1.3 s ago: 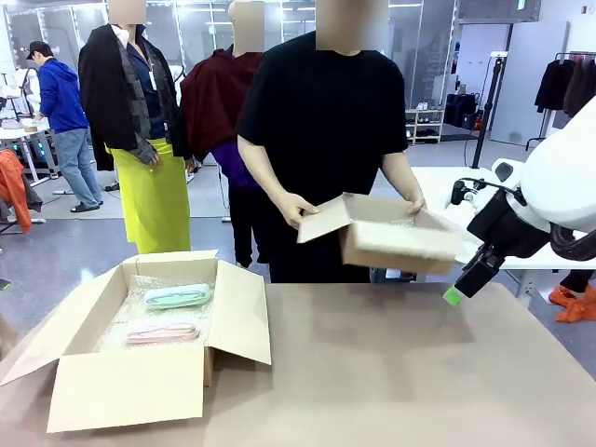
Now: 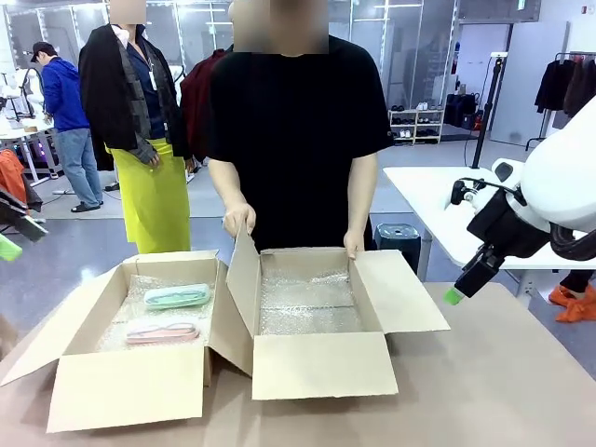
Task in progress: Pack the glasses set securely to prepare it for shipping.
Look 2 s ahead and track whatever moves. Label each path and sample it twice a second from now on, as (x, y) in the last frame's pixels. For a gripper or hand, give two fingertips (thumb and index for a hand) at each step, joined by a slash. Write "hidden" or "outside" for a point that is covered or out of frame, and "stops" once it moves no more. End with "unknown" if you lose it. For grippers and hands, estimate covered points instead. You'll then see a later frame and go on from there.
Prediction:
human hand on the left: (250, 232)/(237, 237) (248, 236)/(233, 237) (250, 249)/(238, 254) (262, 260)/(255, 270) (312, 259)/(304, 268)
human hand on the right: (352, 258)/(359, 259) (354, 259)/(361, 260) (364, 259)/(370, 263) (375, 259)/(380, 265) (389, 254)/(390, 261)
robot's left gripper: (18, 256)/(44, 238) (63, 275)/(77, 242) (81, 282)/(90, 247) stops

